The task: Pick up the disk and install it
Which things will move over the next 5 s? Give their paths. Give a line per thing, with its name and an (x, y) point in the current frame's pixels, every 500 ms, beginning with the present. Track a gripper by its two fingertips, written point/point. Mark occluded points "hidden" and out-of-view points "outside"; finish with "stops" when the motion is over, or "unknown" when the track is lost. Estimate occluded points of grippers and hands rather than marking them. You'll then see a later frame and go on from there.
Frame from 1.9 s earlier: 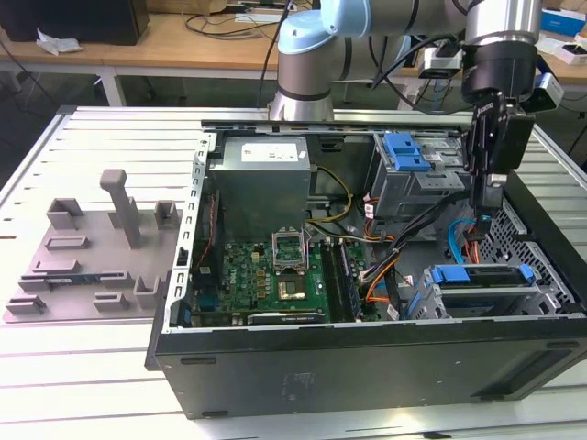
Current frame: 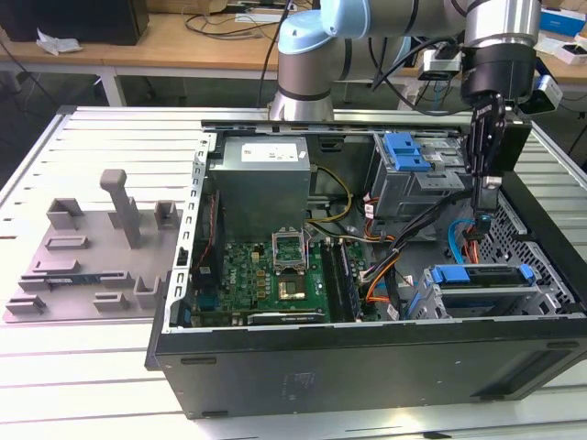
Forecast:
black SATA power connector: (481, 210) (484, 209) (488, 207) (487, 208) (487, 209) (489, 210) (492, 209) (498, 211) (507, 222) (512, 230) (513, 232)
gripper: (481, 208)/(484, 209) (482, 209)/(484, 209) (490, 205)/(493, 206) (490, 206)/(493, 207) (487, 206)/(490, 208) (489, 205)/(492, 207) (494, 204)/(497, 206) (499, 206)/(502, 208) (507, 218)/(510, 221) (511, 225)/(515, 227) (511, 226)/(515, 229)

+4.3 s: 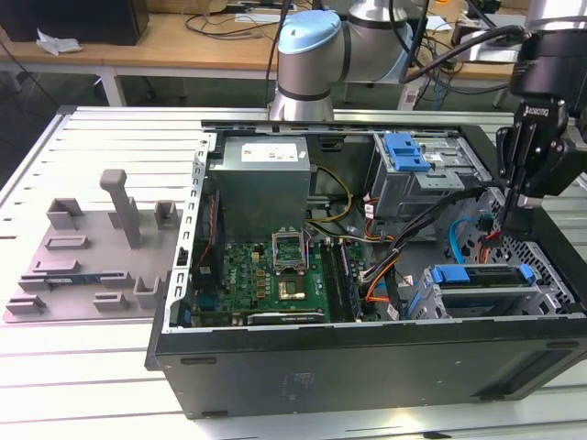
black SATA power connector: (512, 229) (513, 231) (513, 234) (511, 236) (510, 238) (509, 241) stops
gripper: (511, 224)/(514, 226) (512, 225)/(515, 228) (511, 229)/(514, 231) (508, 230)/(511, 234) (507, 233)/(510, 236) (506, 236)/(509, 240) (506, 237)/(508, 241) stops

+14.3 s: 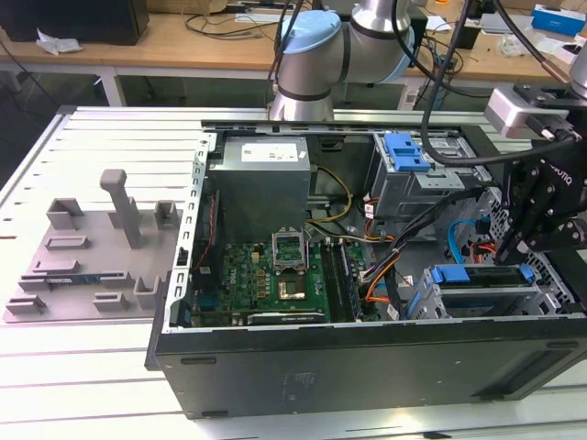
gripper: (505, 253)/(508, 258) (505, 254)/(507, 259) (504, 255)/(507, 260) (504, 256)/(507, 261) (503, 257)/(506, 262) (502, 258)/(505, 263) (502, 260)/(504, 265) (501, 262)/(504, 267) (499, 253)/(510, 272) (510, 237)/(522, 256) (515, 230)/(528, 249)

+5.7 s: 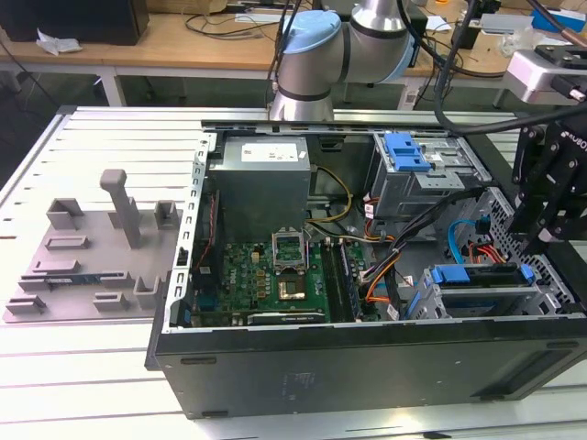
gripper: (515, 230)/(528, 249) (515, 230)/(528, 249) (511, 222)/(524, 239) (503, 210)/(516, 225) (502, 210)/(515, 224) (496, 214)/(509, 227) (484, 216)/(497, 228) (479, 216)/(492, 227) stops

